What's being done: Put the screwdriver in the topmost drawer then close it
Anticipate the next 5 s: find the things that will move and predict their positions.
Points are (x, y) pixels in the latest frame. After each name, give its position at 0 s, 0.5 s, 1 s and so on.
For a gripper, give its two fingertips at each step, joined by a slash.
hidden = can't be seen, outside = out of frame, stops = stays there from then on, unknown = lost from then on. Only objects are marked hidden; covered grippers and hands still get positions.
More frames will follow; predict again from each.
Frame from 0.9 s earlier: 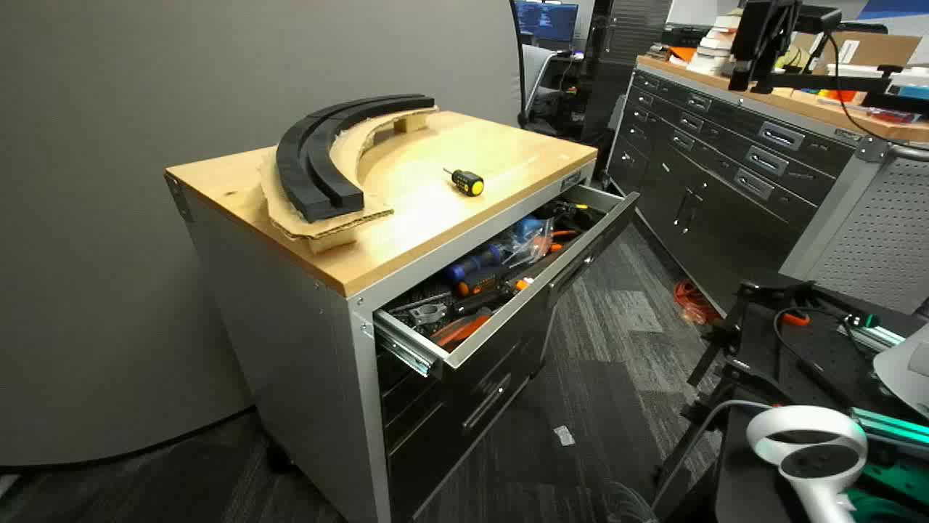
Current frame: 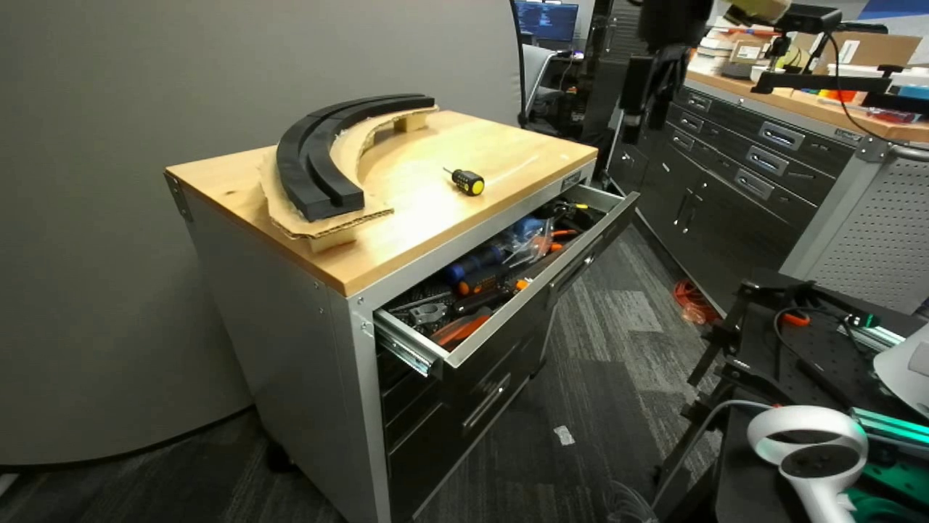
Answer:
black and yellow stubby screwdriver: (466, 182) (466, 182) (473, 181) (491, 179) (536, 184) (559, 189) (548, 210) (539, 238) stops
black two-finger robot gripper: (630, 142)/(653, 137) (506, 169)/(541, 155) (462, 179)/(497, 167) (479, 184)/(502, 173) (523, 191)/(540, 181) (549, 195)/(567, 187) (540, 191)/(563, 188) (528, 209)/(571, 208) (547, 251)/(591, 240) (589, 267)/(619, 249) (636, 272)/(649, 251)

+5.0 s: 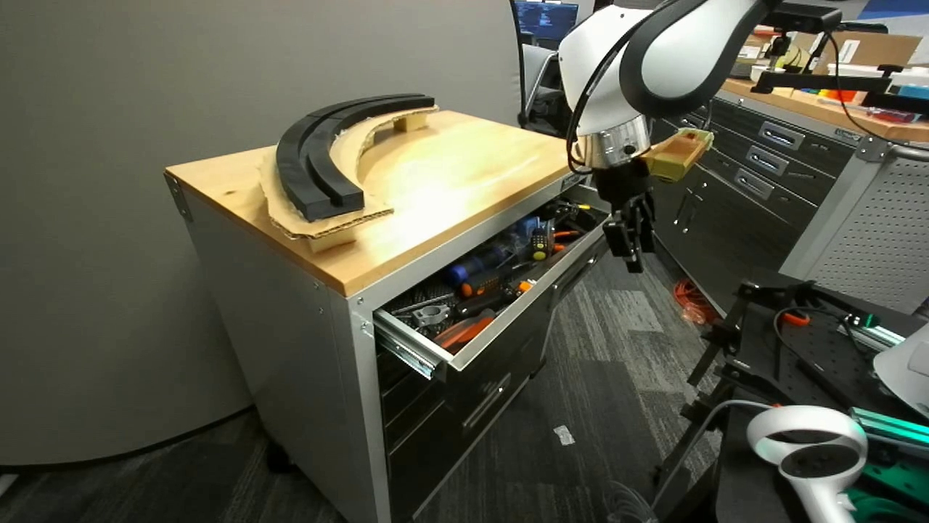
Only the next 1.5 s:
black and yellow stubby screwdriver: (541, 241) (540, 241) (520, 234) hidden
black metal tool drawer with silver rim: (512, 283) (511, 282) (489, 270) (466, 258)
black two-finger robot gripper: (636, 272)/(649, 251) (600, 275)/(606, 269) (562, 257)/(568, 253) (530, 239)/(536, 235)

